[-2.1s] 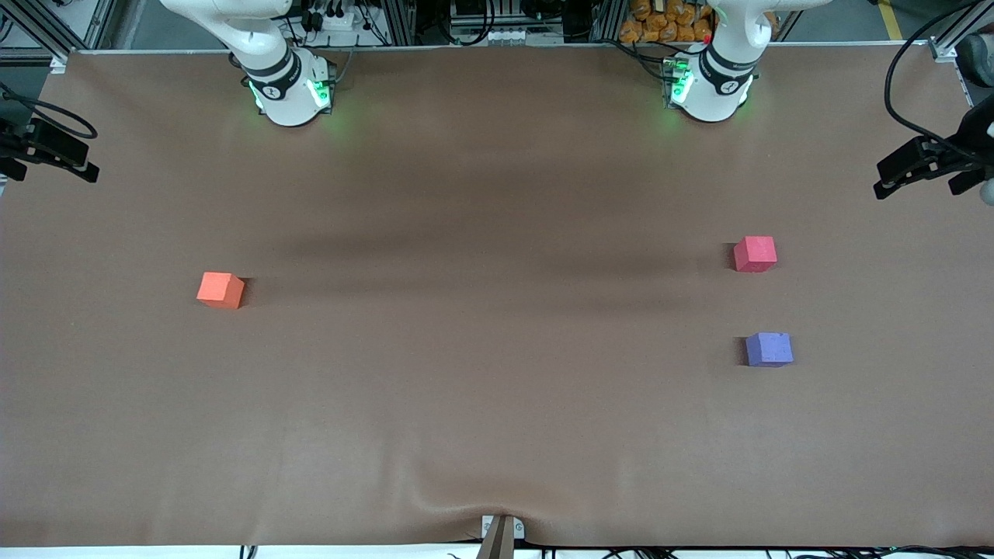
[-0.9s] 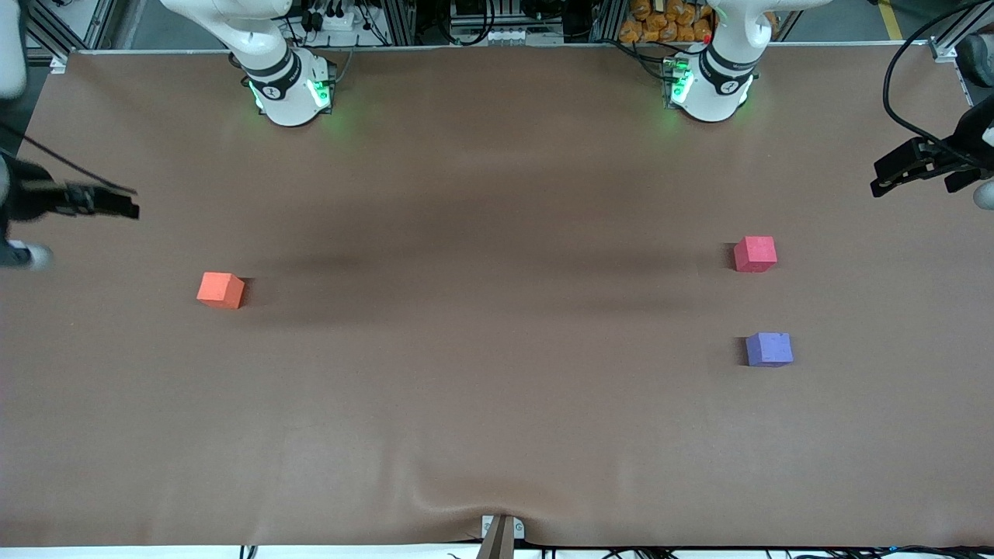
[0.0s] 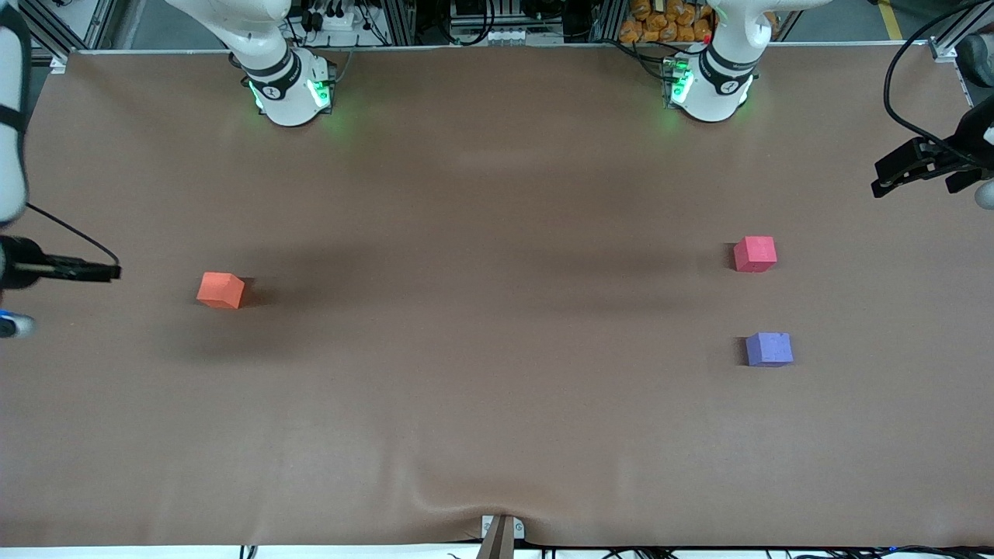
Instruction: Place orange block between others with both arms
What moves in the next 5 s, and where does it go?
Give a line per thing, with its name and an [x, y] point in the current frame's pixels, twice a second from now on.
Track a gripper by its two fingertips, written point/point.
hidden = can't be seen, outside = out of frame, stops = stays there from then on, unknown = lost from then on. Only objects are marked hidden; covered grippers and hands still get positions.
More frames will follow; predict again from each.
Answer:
orange block: [221, 290] [221, 290] [221, 290] [221, 290] [221, 290] [221, 290] [221, 290] [221, 290] [221, 290] [224, 291] [259, 305]
robot's right gripper: [65, 263]/[116, 272] [105, 285]/[155, 290] [127, 280]/[174, 285] [151, 278]/[197, 281] [157, 279]/[201, 283] [183, 278]/[224, 281] [186, 285]/[226, 288] [196, 290]/[235, 294] [203, 291]/[235, 293] [208, 289]/[231, 290] [239, 315]/[264, 310]

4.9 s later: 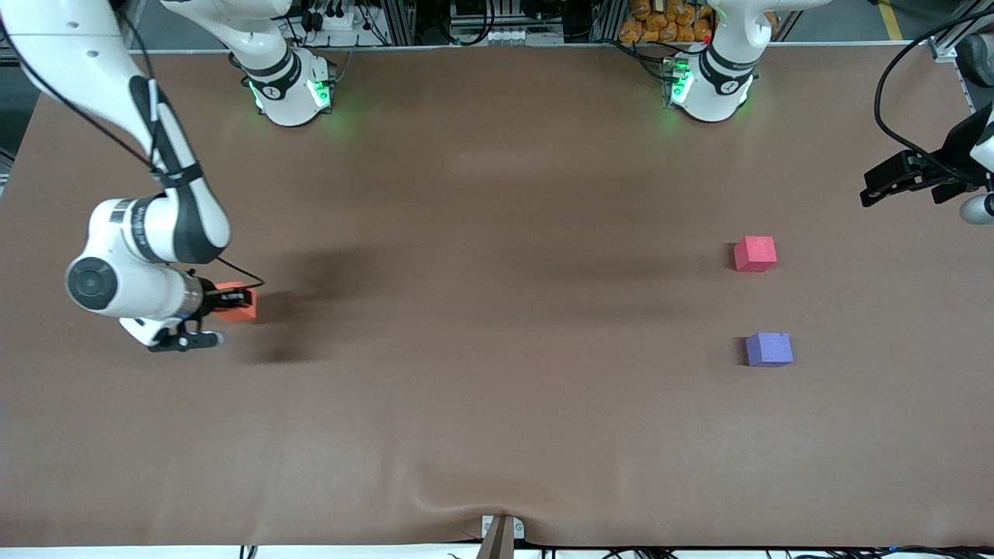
orange block: [234, 301] [332, 317] [434, 304] [501, 279] [512, 280] stops
robot's left gripper: [866, 202]/[932, 197] [870, 206]/[935, 201] [868, 212]/[932, 207] [860, 218]/[923, 213] [849, 223]/[910, 219] [820, 234]/[880, 234] [691, 258]/[745, 264] [637, 279]/[689, 285] [579, 284]/[629, 285] [516, 298]/[561, 293] [494, 290]/[536, 287]
robot's right gripper: [223, 306]/[247, 303] [315, 325]/[339, 316] [430, 312]/[453, 304] [489, 280]/[513, 277] [503, 282]/[526, 280] [501, 282]/[538, 280] [503, 287]/[544, 286] [471, 308]/[514, 304] [372, 325]/[421, 319] [194, 305]/[249, 299] [68, 239]/[127, 236]

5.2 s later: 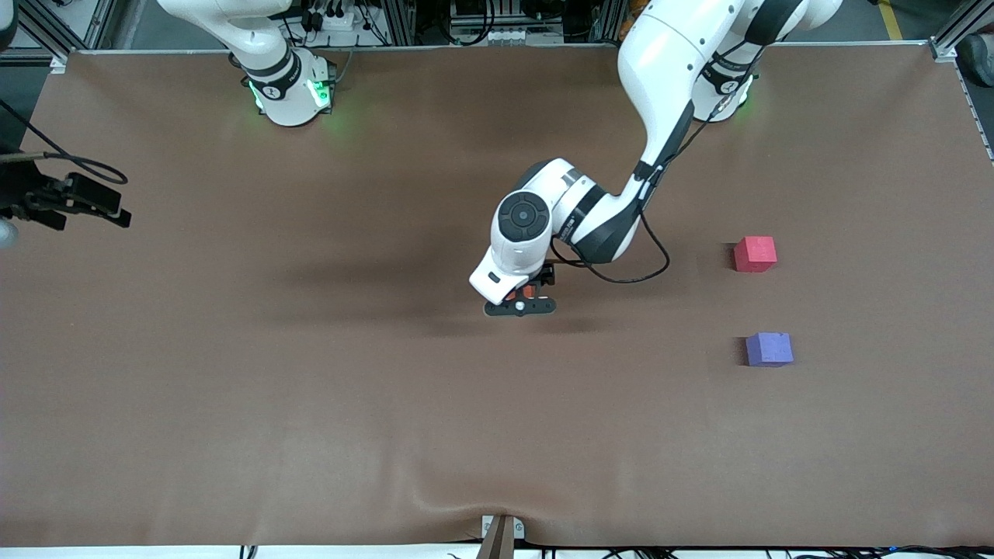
orange block: [517, 283] [517, 283] [517, 283] [517, 283] [517, 283] [517, 283] [517, 283] [523, 286] [557, 298] [644, 304] [739, 297]
robot's left gripper: [492, 288]/[534, 285] [495, 281]/[536, 279] [500, 282]/[541, 279] [501, 284]/[540, 280] [502, 285]/[539, 280] [502, 285]/[537, 280] [501, 283]/[534, 278] [506, 283]/[528, 280] [535, 302]/[559, 297] [631, 300]/[658, 295] [749, 292]/[778, 290]
robot's right gripper: [66, 224]/[127, 221] [35, 204]/[99, 204] [18, 185]/[87, 187] stops

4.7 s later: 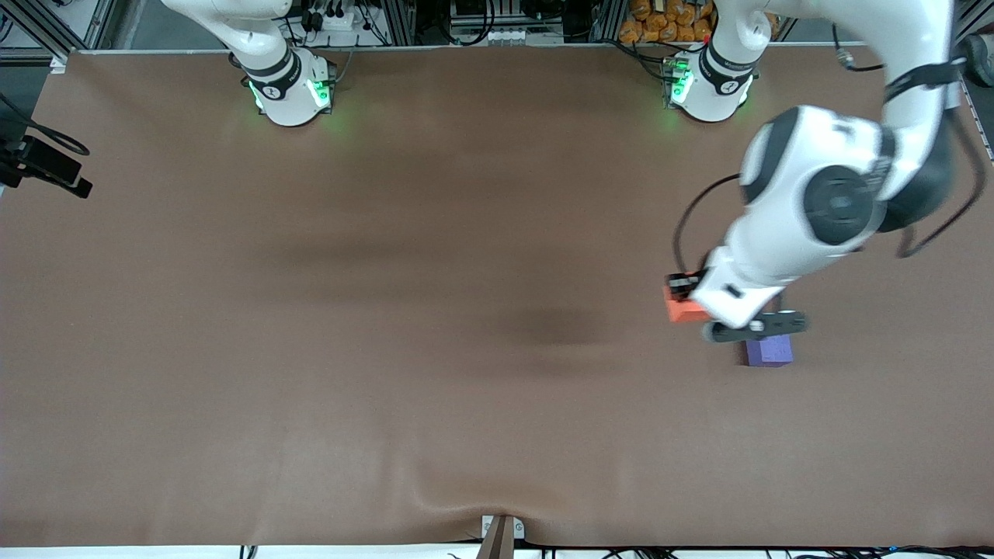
orange block: [690, 298] [780, 296] [814, 299] [787, 304] [767, 304] stops
robot's left gripper: [682, 297]/[710, 293] [797, 288]/[826, 287] [801, 293]/[826, 292] [778, 300]/[801, 300] [758, 302]/[781, 303] [756, 301]/[779, 302] [756, 300]/[778, 300] [751, 303]/[789, 302] [772, 311]/[818, 308] [828, 299]/[884, 294] [866, 259]/[931, 253]

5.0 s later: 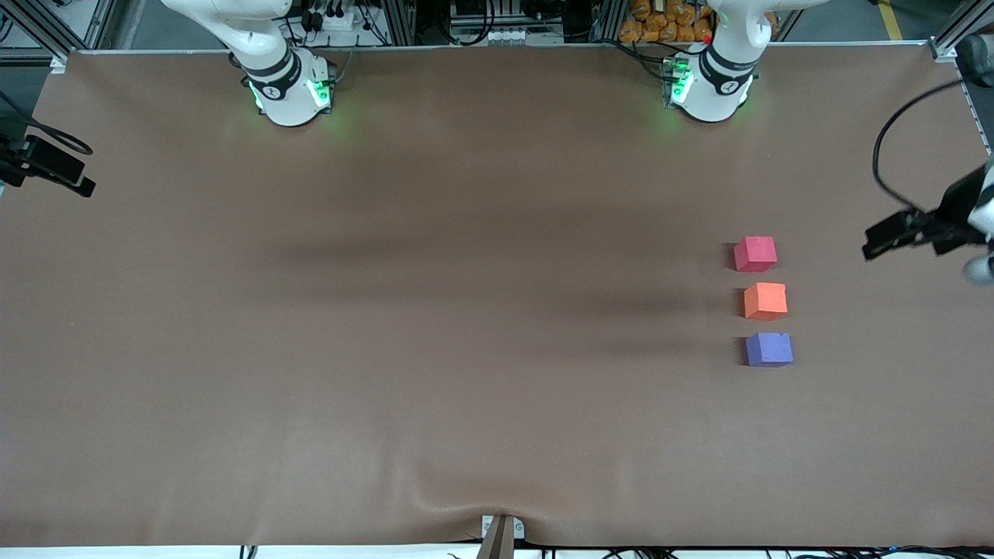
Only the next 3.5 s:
robot's left gripper: [868, 254]/[933, 249] [870, 195]/[940, 192] [860, 184]/[930, 182] [856, 173]/[926, 173] [851, 165]/[919, 165] [839, 164]/[905, 164] [839, 162]/[905, 162] unknown

